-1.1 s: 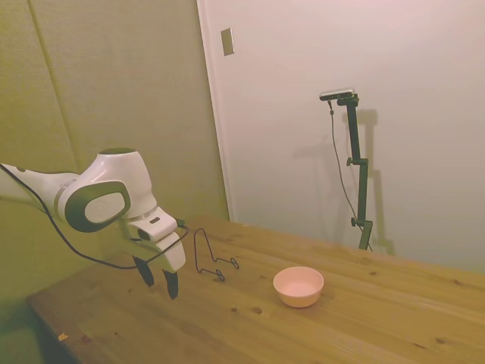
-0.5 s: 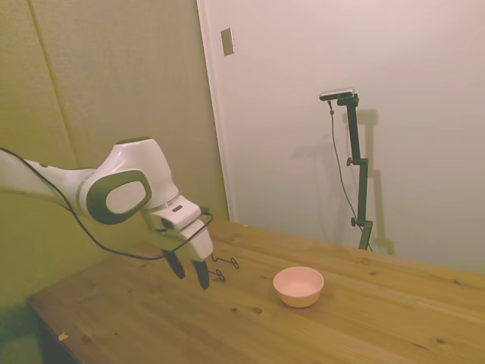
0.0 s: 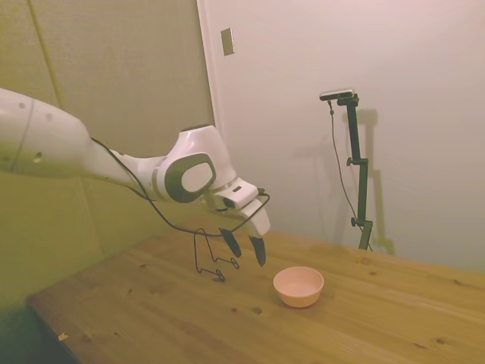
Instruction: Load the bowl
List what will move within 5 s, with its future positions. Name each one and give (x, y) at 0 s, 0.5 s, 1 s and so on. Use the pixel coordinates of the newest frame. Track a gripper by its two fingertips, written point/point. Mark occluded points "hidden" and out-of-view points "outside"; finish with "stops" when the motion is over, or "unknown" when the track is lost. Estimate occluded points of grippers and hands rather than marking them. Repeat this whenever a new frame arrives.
pink bowl: (299, 287) (299, 287) (299, 287) (299, 287) (299, 287) (280, 271) (257, 252) (233, 233) (218, 231) (213, 238) (212, 243)
robot gripper: (239, 257)/(262, 266) (261, 263)/(282, 272) (271, 274)/(292, 285) (276, 279)/(290, 287) (281, 284)/(286, 286) (263, 267)/(266, 268) (240, 244)/(242, 245) (216, 222)/(218, 223) (201, 219)/(204, 220) (197, 225)/(200, 226) (198, 230)/(201, 232)

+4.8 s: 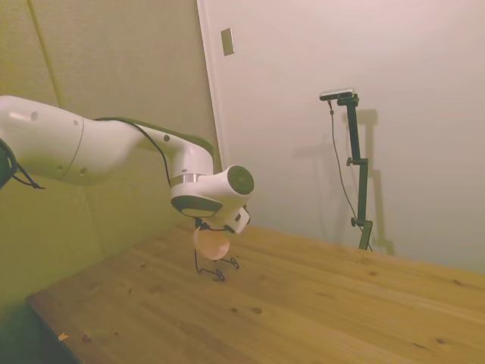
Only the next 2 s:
pink bowl: (211, 241) (213, 247) (213, 250) stops
robot gripper: (197, 228)/(200, 230) (199, 233)/(202, 235) (198, 235)/(203, 238) (194, 235)/(202, 241) (182, 232)/(202, 246)

